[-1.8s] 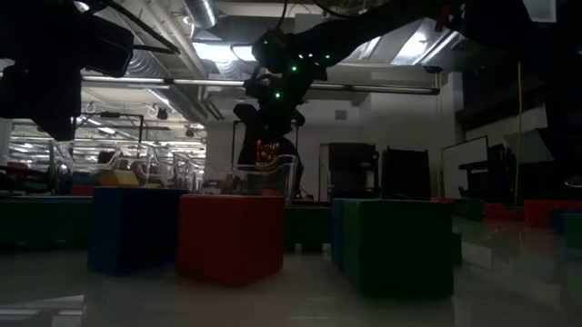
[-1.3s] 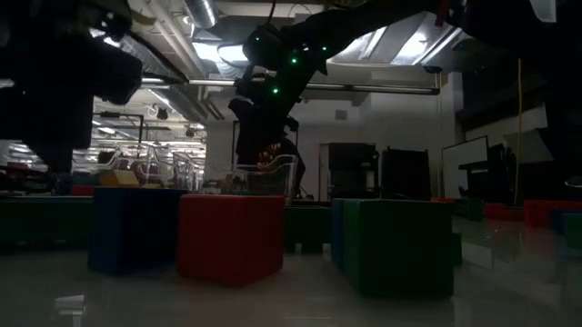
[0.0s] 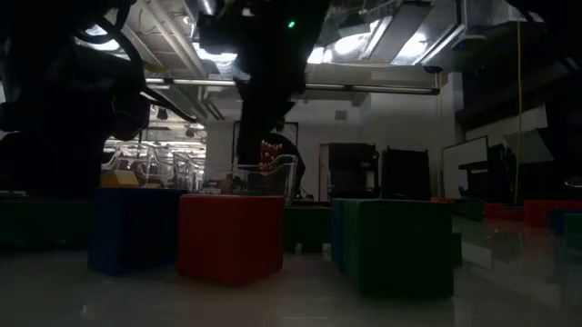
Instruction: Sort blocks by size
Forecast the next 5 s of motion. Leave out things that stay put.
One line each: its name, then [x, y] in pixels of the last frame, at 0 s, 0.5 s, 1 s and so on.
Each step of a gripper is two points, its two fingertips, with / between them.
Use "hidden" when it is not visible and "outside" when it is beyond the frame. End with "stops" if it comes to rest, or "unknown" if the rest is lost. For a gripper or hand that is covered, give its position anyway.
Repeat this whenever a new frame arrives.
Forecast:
long blue block: hidden hidden [107, 145] [148, 104] [142, 149] hidden hidden hidden hidden hidden hidden
small green block: [302, 228] [302, 228] [302, 228] [302, 228] [302, 228] [297, 224] [275, 193] [254, 154] [265, 157] stops
robot's left gripper: [72, 228]/[88, 217] [74, 227]/[77, 224] [145, 153]/[148, 148] [170, 103]/[174, 99] [149, 111]/[156, 110] [145, 120]/[158, 117] [158, 122]/[166, 117] [151, 123]/[156, 120] [138, 120]/[140, 113] [100, 103]/[96, 86] outside
robot's right gripper: [242, 148]/[247, 141] [292, 139]/[278, 142] [279, 153]/[269, 167] [282, 204]/[272, 203] [288, 246]/[279, 234] [287, 250]/[281, 239] [241, 190]/[244, 187] [243, 141]/[250, 136] [258, 147]/[266, 145] [253, 147]/[268, 144] [260, 157]/[271, 153]

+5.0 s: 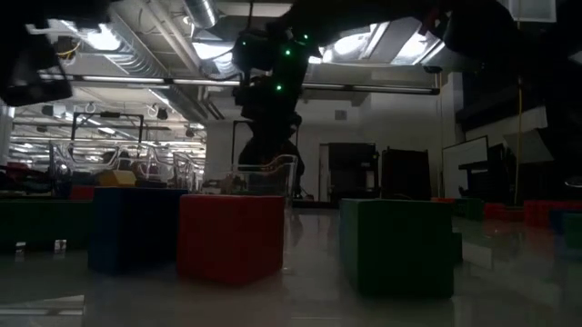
small green block: [265, 159] [264, 165] [263, 170] [262, 176] hidden hidden hidden hidden hidden hidden hidden
large green block: hidden hidden hidden hidden hidden hidden hidden hidden hidden [5, 111] [66, 96]
robot's left gripper: outside outside outside outside outside outside outside outside outside outside [88, 83]/[82, 66]
robot's right gripper: [260, 157]/[271, 153] [261, 155]/[267, 151] [261, 157]/[270, 145] [258, 174]/[266, 160] [251, 157]/[259, 144] [249, 158]/[254, 144] [250, 155]/[249, 137] [234, 151]/[237, 137] [236, 119]/[253, 143] [183, 27]/[252, 112] [173, 38]/[245, 107]

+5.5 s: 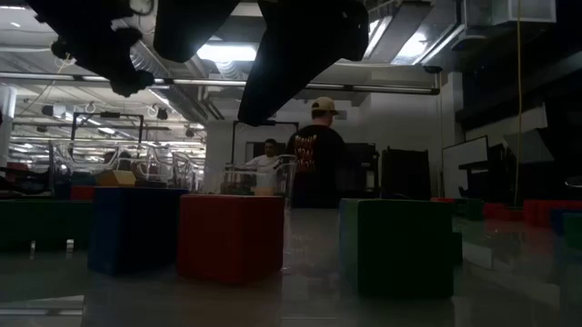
red cube block: [231, 239] [231, 239] [231, 239] [228, 219] [220, 168] [212, 118] [247, 135] [258, 188] [259, 200] stops
large green block: [127, 82] [127, 128] [134, 174] [138, 179] stops
robot's left gripper: [130, 85]/[140, 87] [123, 106]/[135, 111] [123, 111]/[139, 116] [128, 118]/[143, 122] [129, 119]/[143, 123] [137, 130]/[149, 128] [140, 128]/[151, 125] [136, 125]/[142, 114] [130, 66]/[111, 34] [91, 152]/[41, 127] [103, 205]/[56, 194]
robot's right gripper: [171, 38]/[244, 106] [165, 35]/[241, 105] [160, 42]/[241, 106] [201, 208]/[269, 210] [236, 236]/[257, 228] [217, 123]/[227, 120] [252, 137]/[259, 132] [253, 143]/[264, 140] [256, 134]/[269, 132] [286, 90]/[290, 100] [311, 29]/[299, 51]

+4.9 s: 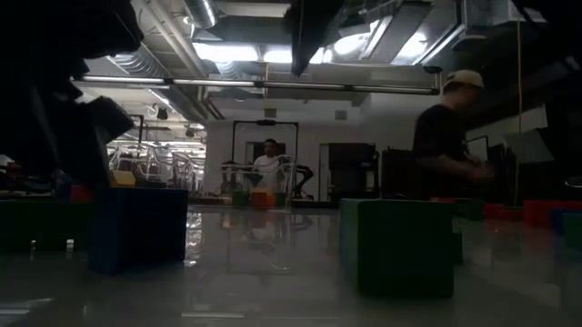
blue two-stud block: [138, 230] [138, 230] [138, 230] [138, 230] [138, 230] [138, 230] [133, 232] [135, 222] [173, 162] [215, 127] [262, 176]
long green block: [60, 224] [60, 224] [107, 180] [118, 169] [121, 166] [123, 164] [137, 174] [150, 184] stops
robot's left gripper: [104, 191]/[57, 175] [101, 236]/[52, 238] [99, 219]/[83, 219] [153, 118]/[150, 115] [138, 109]/[144, 110] [116, 130]/[130, 133] [123, 133]/[139, 134] [123, 132]/[139, 135] [123, 136]/[139, 138] [123, 146]/[138, 145] [123, 146]/[138, 146]
robot's right gripper: [307, 43]/[298, 64] outside outside [171, 5]/[162, 49] [117, 80]/[121, 105] [116, 155]/[115, 155] [136, 205]/[135, 199] [133, 235]/[135, 225] [135, 154]/[137, 148] [220, 115]/[222, 108] [263, 133]/[269, 125]

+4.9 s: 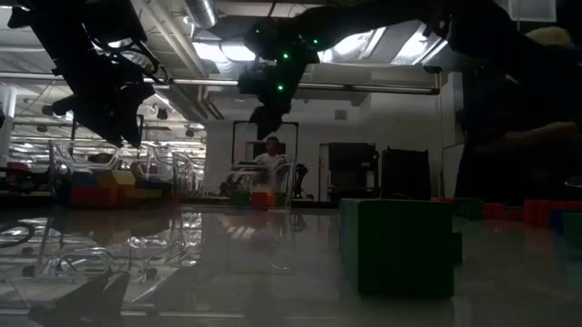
robot's left gripper: [123, 146]/[138, 146] [124, 146]/[138, 146] [124, 146]/[138, 146] [123, 146]/[137, 146] [124, 146]/[137, 146] [133, 142]/[146, 142] [180, 118]/[184, 106] [173, 107]/[166, 94] [185, 89]/[177, 75] [190, 103]/[182, 91] [192, 99]/[186, 86]
robot's right gripper: [261, 132]/[266, 124] [287, 124]/[290, 116] [348, 139]/[350, 141] [382, 200]/[383, 197] [381, 214]/[382, 211] [320, 188]/[321, 188] [214, 123]/[217, 126] [185, 94]/[188, 99] [184, 93]/[187, 98] [177, 85]/[181, 92] [189, 97]/[192, 103]

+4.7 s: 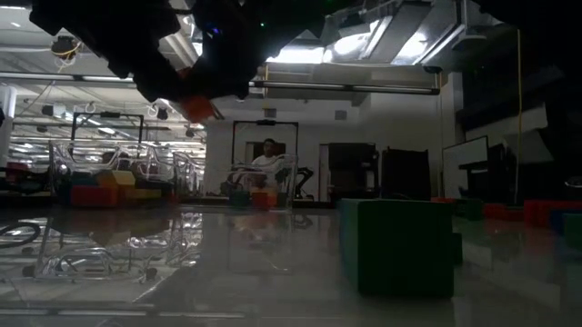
long orange block: [193, 95] [195, 98] [197, 101] [198, 105] [184, 114] [144, 134] [127, 171] [123, 176] stops
small green block: [575, 231] [575, 231] [575, 231] [575, 231] [575, 231] [575, 231] [575, 231] [575, 231] [575, 231] [572, 231] [380, 181]
robot's left gripper: [192, 100]/[185, 88] [192, 100]/[186, 87] [191, 98]/[187, 90] [190, 96]/[188, 92] [184, 104]/[185, 101] [136, 123]/[142, 124] [133, 125]/[144, 126] stops
robot's right gripper: [179, 86]/[183, 93] [190, 98]/[193, 104] [185, 93]/[188, 99] [183, 91]/[188, 100] [255, 80]/[260, 89] [346, 87]/[348, 105] [471, 75]/[439, 99] outside/[555, 143] outside outside [382, 190]/[368, 185]

